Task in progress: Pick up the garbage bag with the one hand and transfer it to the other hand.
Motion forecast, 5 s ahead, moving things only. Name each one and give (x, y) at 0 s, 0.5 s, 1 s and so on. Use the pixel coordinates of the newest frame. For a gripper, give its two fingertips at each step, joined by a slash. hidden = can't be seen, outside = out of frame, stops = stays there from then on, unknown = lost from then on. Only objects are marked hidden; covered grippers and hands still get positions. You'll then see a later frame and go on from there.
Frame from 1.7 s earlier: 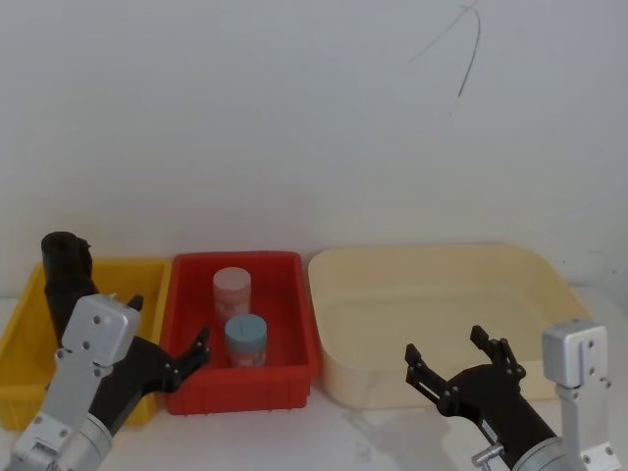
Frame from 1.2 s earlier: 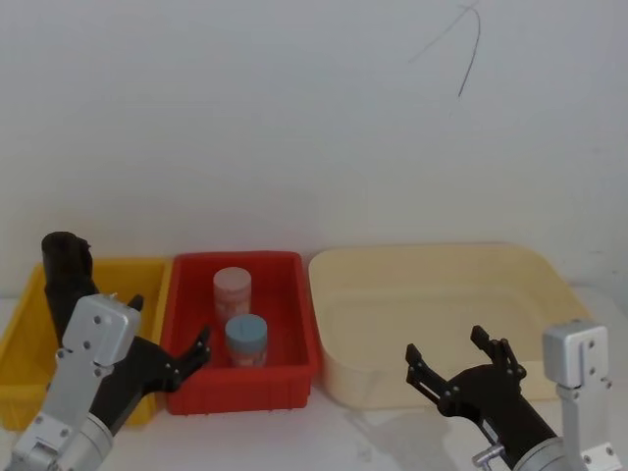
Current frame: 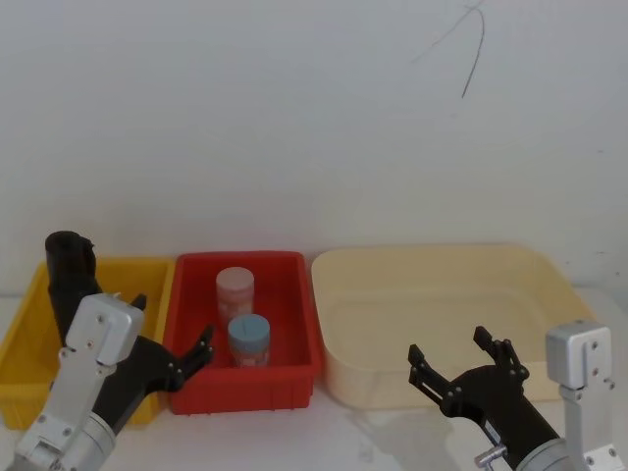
left gripper: (140, 298)/(209, 330) (140, 298)/(209, 330) (140, 298)/(209, 330) (140, 298)/(209, 330) (137, 297)/(206, 327) (106, 298)/(177, 324) (41, 305)/(116, 324) (6, 314)/(73, 330) (0, 308)/(64, 329) (4, 301)/(74, 324) (12, 298)/(83, 320)
right gripper: (414, 350)/(480, 333) (414, 350)/(480, 333) (414, 350)/(480, 333) (414, 350)/(480, 333) (411, 350)/(477, 331) (393, 343)/(458, 324) (358, 330)/(422, 309) (330, 326)/(393, 303) (312, 325)/(373, 301) (305, 322)/(366, 297) (303, 316)/(363, 290)

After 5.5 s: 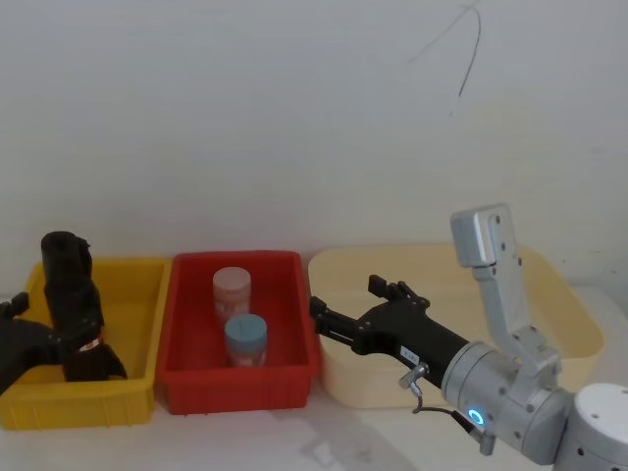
left gripper: (23, 297)/(94, 318) (31, 295)/(96, 313) (40, 293)/(98, 307) stops
right gripper: (314, 305)/(374, 284) (315, 305)/(373, 284) (316, 305)/(373, 284) (289, 316)/(346, 291) (256, 330)/(313, 298) (230, 320)/(285, 288) (217, 318)/(270, 283) (216, 323)/(267, 285) (222, 331)/(271, 292) (228, 339)/(276, 300) (229, 341)/(276, 303)

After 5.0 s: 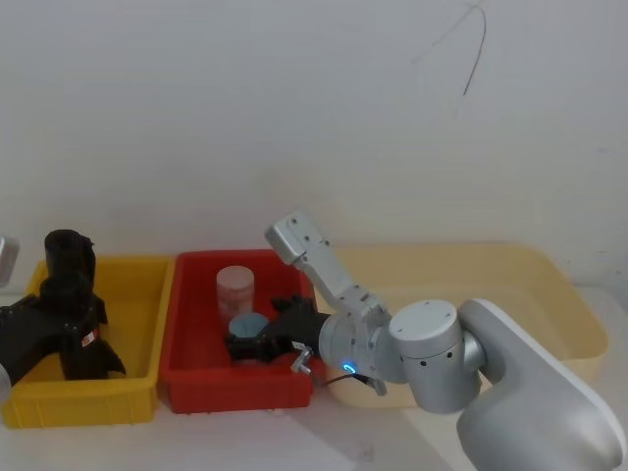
black garbage bag roll: (80, 332) (80, 332) (76, 333) (76, 333) (76, 333) (80, 305) (117, 236) (187, 192) (256, 206) (291, 223) (302, 232)
blue-lidded toothpick jar: (248, 344) (248, 344) (249, 340) (249, 340) (249, 339) (261, 279) (309, 221) (373, 217) (410, 243) (409, 293) (405, 323)
left gripper: (44, 292)/(99, 304) (44, 292)/(99, 304) (40, 293)/(95, 305) (40, 293)/(95, 305) (40, 293)/(95, 305) (45, 266)/(96, 280) (84, 196)/(132, 215) (158, 151)/(201, 173) (229, 162)/(268, 185) (266, 179)/(304, 202) (277, 187)/(315, 209)
right gripper: (229, 341)/(276, 303) (230, 339)/(274, 305) (232, 335)/(265, 309) (232, 334)/(265, 309) (232, 333)/(265, 307) (244, 266)/(281, 244) (293, 204)/(334, 187) (359, 199)/(400, 188) (397, 225)/(438, 216) (405, 242)/(454, 233) (402, 249)/(458, 239)

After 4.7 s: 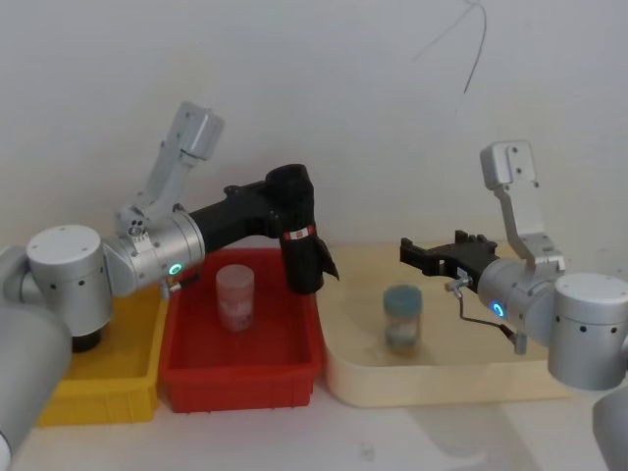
black garbage bag roll: (298, 229) (304, 234) (305, 235) (305, 235) (305, 235) (304, 235) (304, 235) (303, 235) (304, 231) (306, 230) (327, 216)
right gripper: (405, 246)/(459, 237) (399, 251)/(457, 240) (366, 256)/(421, 241) (329, 265)/(381, 244) (296, 272)/(346, 244) (289, 270)/(341, 242) (283, 261)/(335, 234) (282, 251)/(324, 230) (286, 247)/(319, 231) (287, 246)/(320, 232) (307, 233)/(341, 219)

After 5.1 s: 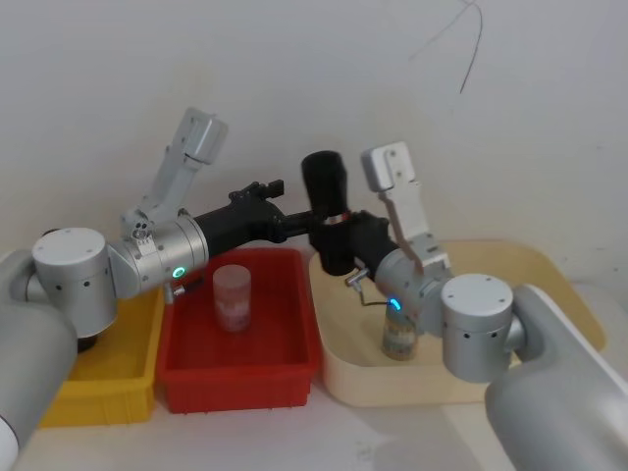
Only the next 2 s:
black garbage bag roll: (332, 213) (405, 184) (438, 222) (470, 259) (496, 289)
right gripper: (312, 230)/(346, 216) (385, 197)/(423, 190) (423, 192)/(472, 186) (462, 187)/(520, 182) (493, 183)/(559, 179)

